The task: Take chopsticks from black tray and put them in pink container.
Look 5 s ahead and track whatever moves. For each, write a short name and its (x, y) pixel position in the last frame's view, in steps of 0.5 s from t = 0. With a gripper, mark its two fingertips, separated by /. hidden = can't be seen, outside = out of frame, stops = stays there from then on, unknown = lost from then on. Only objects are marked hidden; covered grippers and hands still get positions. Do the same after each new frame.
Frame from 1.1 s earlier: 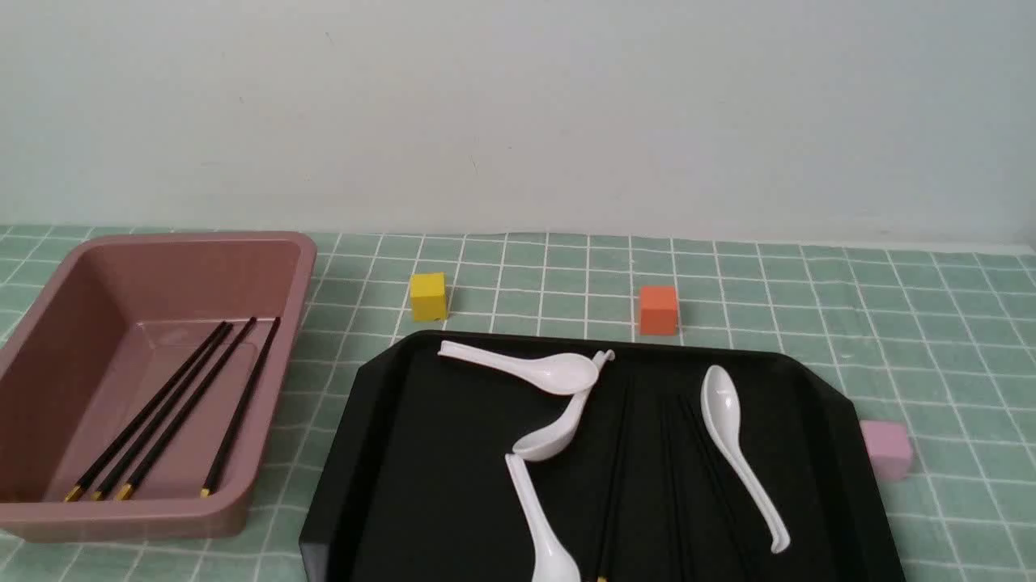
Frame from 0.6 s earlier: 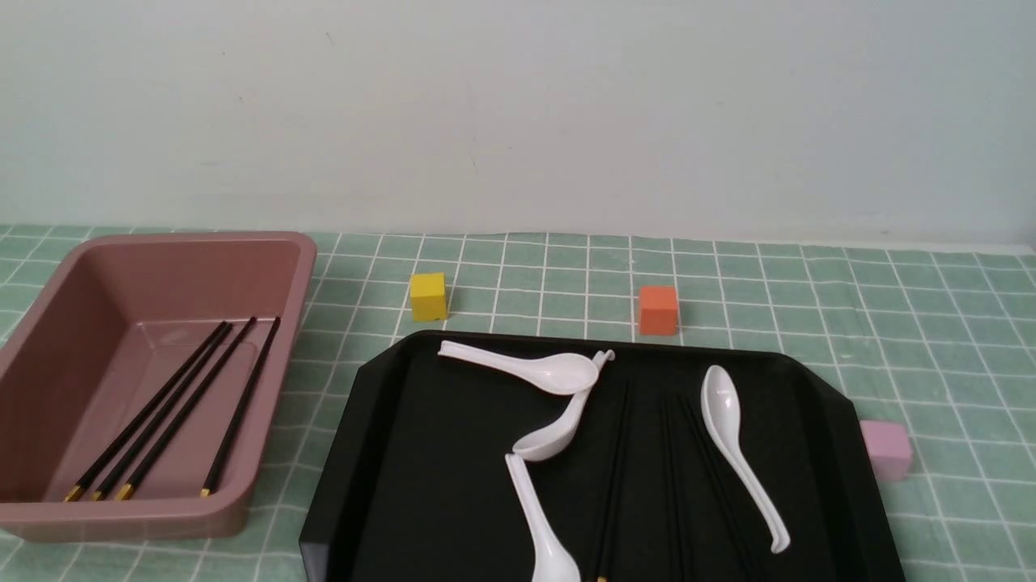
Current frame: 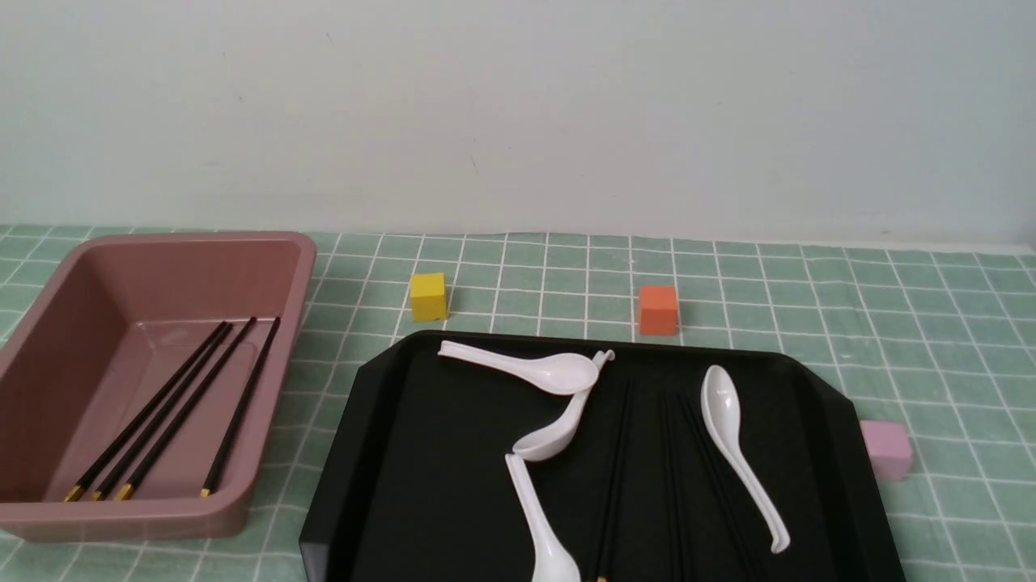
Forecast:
black chopstick with gold band: (612, 488) (612, 488) (612, 488) (612, 488) (612, 488) (612, 488) (614, 487) (631, 478) (519, 416) (149, 249) (162, 395)
black chopstick with gold band: (617, 488) (617, 488) (617, 488) (617, 488) (617, 488) (617, 488) (619, 487) (639, 478) (529, 415) (159, 246) (219, 396)
robot's right gripper: outside outside outside outside (628, 580)/(667, 571) (606, 482)/(653, 479) (591, 501)/(640, 506) (616, 513)/(632, 515) (551, 380)/(569, 385) (128, 235)/(149, 239) (132, 331)/(186, 331)

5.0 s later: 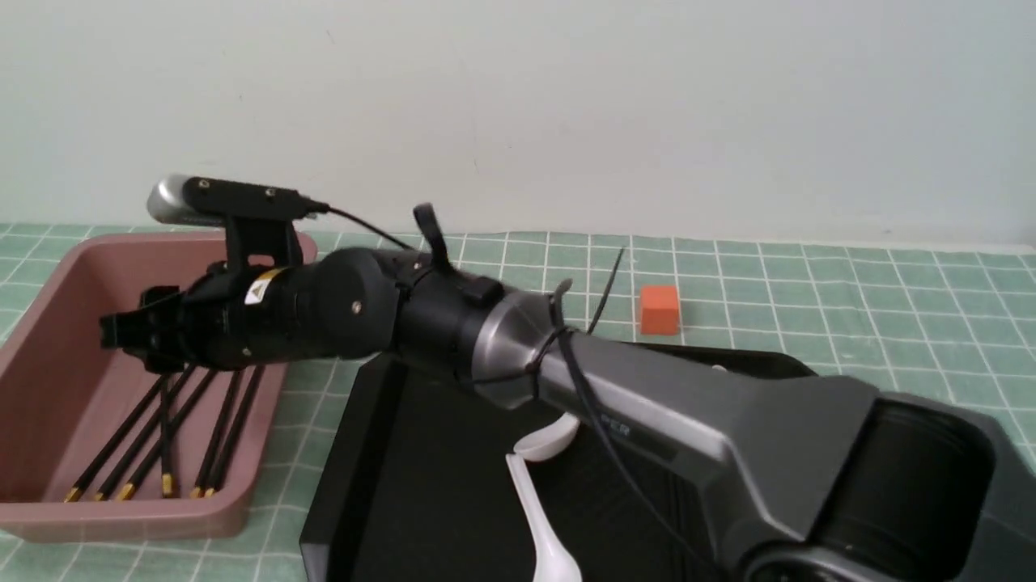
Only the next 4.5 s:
robot's right gripper: (134, 332)/(189, 330) (416, 141)/(416, 141) (934, 189)/(934, 189) (928, 506)/(929, 505) outside outside outside stops

